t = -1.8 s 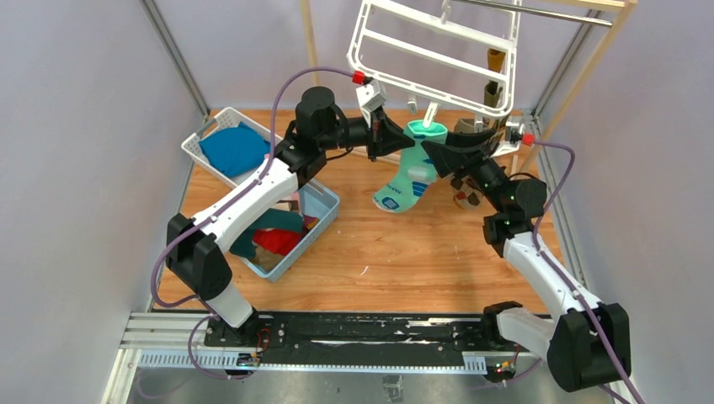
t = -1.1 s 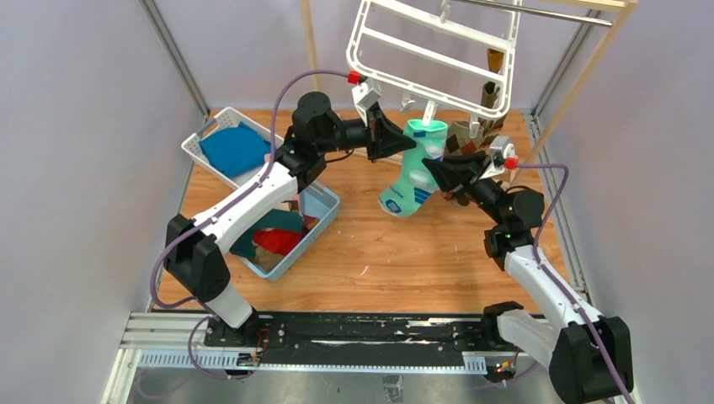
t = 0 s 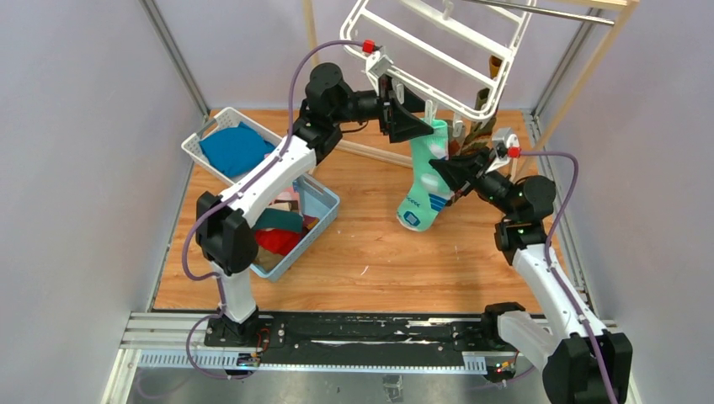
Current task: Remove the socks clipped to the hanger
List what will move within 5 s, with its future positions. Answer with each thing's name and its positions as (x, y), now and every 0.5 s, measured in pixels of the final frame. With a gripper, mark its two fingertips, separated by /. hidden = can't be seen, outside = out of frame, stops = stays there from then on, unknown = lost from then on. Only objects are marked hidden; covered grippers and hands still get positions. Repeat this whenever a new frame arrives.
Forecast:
brown argyle sock: (456, 160) (453, 157) (450, 155) (448, 156) (446, 159) (443, 160) (438, 160) (436, 160) (446, 158) (453, 156) (455, 154)
olive striped sock: (474, 143) (473, 153) (471, 159) (469, 161) (469, 159) (468, 151) (466, 145) (467, 143) (469, 142) stops
second olive sock: (490, 106) (495, 112) (500, 118) (505, 119) (503, 115) (494, 109) (485, 105) (480, 103) (482, 101) (489, 103) (490, 103)
purple sock: hidden hidden (509, 109) (512, 106) (509, 102) (501, 101) (491, 103) (490, 109) hidden (500, 96) hidden
robot's left gripper: (430, 108)/(434, 128) (438, 101)/(437, 116) (435, 102)/(433, 111) (433, 106)/(432, 108) (430, 107)/(429, 110) (427, 106)/(425, 114) (425, 104)/(429, 120) (420, 108)/(425, 132) (422, 86)/(428, 111) (424, 88)/(430, 110) (430, 90)/(433, 112)

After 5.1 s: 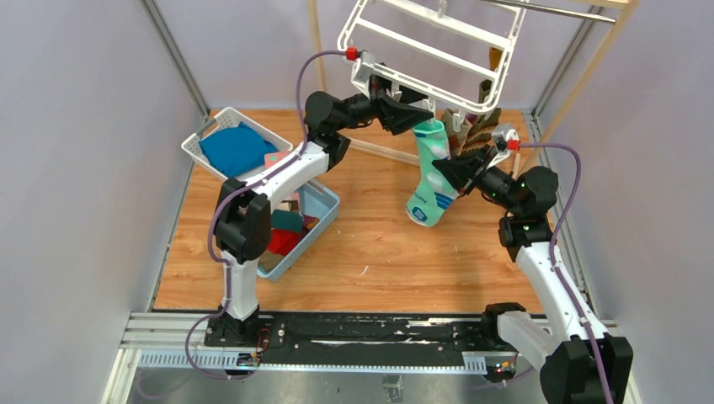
mint green sock: (433, 174) (432, 176) (432, 184) (412, 192) (384, 188) (356, 182) (306, 185) (287, 209) (283, 215) stops
brown argyle sock: (455, 154) (454, 156) (450, 157) (449, 157) (451, 155) (452, 153) (454, 155) (448, 155) (447, 159) (433, 156) (428, 156)
olive striped sock: (474, 142) (473, 153) (469, 148) (472, 144) (474, 142) (474, 138) (474, 139) (473, 140) (474, 147) (463, 150) (461, 151)
purple sock: hidden (507, 98) hidden hidden hidden hidden hidden hidden hidden hidden (492, 98)
robot's left gripper: (431, 94)/(433, 112) (431, 99)/(432, 104) (414, 110)/(418, 128) (370, 124)/(382, 152) (358, 145)/(361, 177) (323, 133)/(323, 133) (274, 129)/(274, 129) (274, 186)/(282, 191) (263, 151)/(291, 172) (366, 141)/(378, 170) (399, 125)/(411, 152)
robot's right gripper: (434, 160)/(436, 158) (434, 160)/(436, 159) (432, 168)/(433, 167) (411, 179)/(411, 177) (376, 183)/(377, 181) (380, 185)/(388, 161) (419, 177)/(437, 151) (453, 173)/(480, 155) (446, 159)/(469, 143) (439, 150)/(447, 142) (436, 150)/(451, 139)

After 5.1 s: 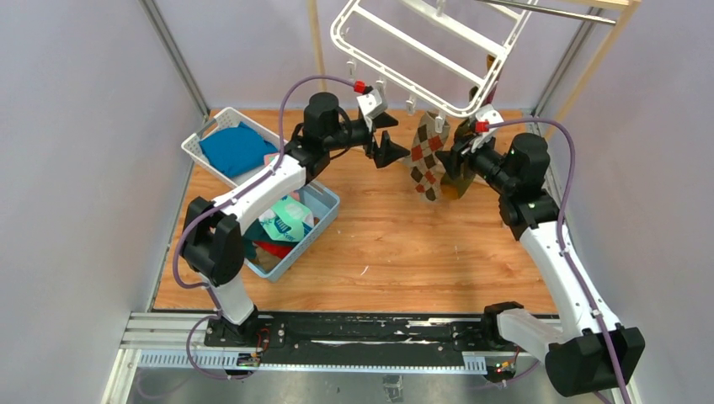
brown argyle sock: (427, 156) (420, 153) (419, 159) (418, 156) stops
robot's left gripper: (399, 124)/(411, 151) (398, 126)/(409, 153) (400, 131)/(404, 158) (418, 151)/(417, 162) (414, 147)/(414, 148) (407, 151)/(407, 151) stops
robot's right gripper: (436, 151)/(453, 139) (427, 145)/(429, 143) (426, 148)/(427, 147) (428, 149)/(428, 149) (433, 151)/(438, 145) (436, 152)/(460, 131) (436, 132)/(456, 116) (435, 122)/(447, 112) (436, 113)/(446, 104) (440, 108)/(444, 104) (439, 114)/(444, 109)

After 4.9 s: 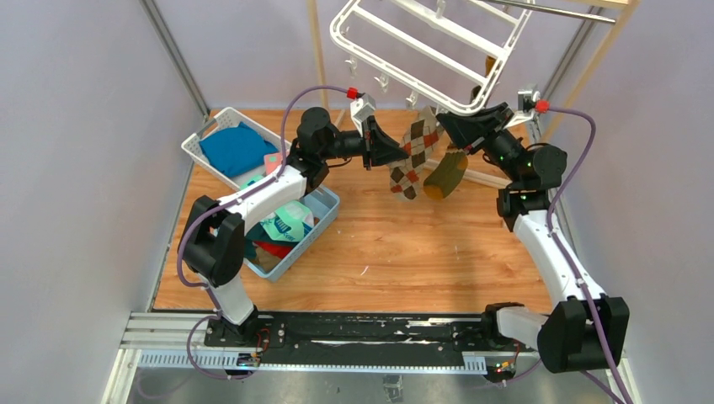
brown argyle sock: (415, 154) (413, 155) (412, 155) (412, 155) (412, 153) (413, 154) (415, 155) (391, 167) (359, 183) (287, 192) (295, 199)
olive striped sock: (454, 154) (461, 151) (463, 151) (456, 156) (454, 151) (459, 157) (458, 153) (461, 150) (466, 150) (467, 148) (471, 146)
robot's left gripper: (409, 153)/(409, 154) (408, 154)/(408, 154) (406, 155)/(406, 155) (406, 155)/(406, 155) (406, 154)/(406, 154) (408, 156)/(408, 156) (408, 156)/(408, 156) (408, 156)/(408, 157) (385, 166)/(385, 166) (299, 173)/(299, 174) (295, 187)/(296, 188)
robot's right gripper: (439, 113)/(443, 109) (438, 123)/(450, 112) (433, 124)/(441, 112) (442, 116)/(447, 107) (433, 118)/(444, 104) (428, 116)/(435, 106) (432, 113)/(437, 104) (438, 106)/(440, 103) (440, 114)/(449, 104) (426, 159)/(443, 142) (426, 194)/(441, 173)

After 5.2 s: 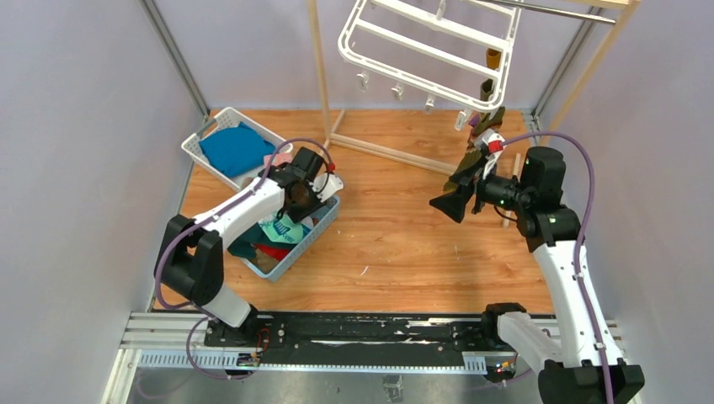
brown argyle sock: (303, 203) (298, 201) (289, 198) stops
olive striped sock: (473, 145) (471, 149) (471, 149) (468, 150) (467, 152) (468, 152) (451, 153) (431, 159) (411, 166) (399, 169) (398, 172)
second olive sock: (489, 106) (484, 106) (485, 106) (484, 108) (484, 110) (484, 109) (472, 117) (454, 133) (435, 148) (439, 151) (442, 149)
purple sock: (479, 114) (477, 114) (475, 115) hidden hidden hidden hidden hidden (472, 134) stops
robot's left gripper: (293, 208)/(299, 217) (283, 170)/(306, 198) (302, 162)/(322, 192) (306, 160)/(326, 191) (308, 156)/(329, 187) (312, 157)/(332, 189) (313, 158)/(332, 190) (326, 151)/(347, 181) (367, 139)/(385, 169) (393, 121)/(404, 151) (409, 138)/(410, 143)
robot's right gripper: (431, 200)/(448, 178) (461, 194)/(492, 174) (470, 150)/(502, 130) (456, 130)/(478, 107) (458, 140)/(480, 118) (476, 129)/(511, 106) (461, 113)/(480, 97) (449, 121)/(458, 112) (415, 134)/(427, 121) (401, 129)/(414, 116) (401, 129)/(414, 117)

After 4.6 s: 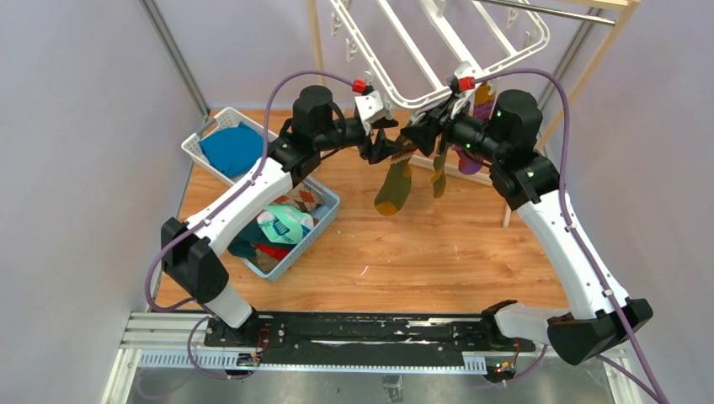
olive striped sock: (397, 171) (398, 172) (397, 170) (397, 174) (397, 172) (401, 177) (402, 176) (404, 174) (383, 172) (355, 171) (328, 170)
robot's left gripper: (398, 125)/(406, 147) (411, 139)/(411, 140) (406, 139)/(406, 140) (406, 148)/(406, 148) (407, 144)/(407, 145) (412, 149)/(412, 149) (412, 149)/(412, 150) (412, 149)/(412, 149) (411, 149)/(411, 149) (407, 153)/(407, 154) (333, 136)/(333, 136)
robot's right gripper: (401, 129)/(414, 116) (401, 132)/(416, 117) (420, 157)/(441, 131) (408, 137)/(421, 114) (411, 129)/(420, 112) (410, 126)/(418, 117) (407, 117)/(411, 108) (412, 114)/(414, 108) (415, 113)/(417, 108) (417, 112)/(420, 109) (419, 115)/(423, 112)

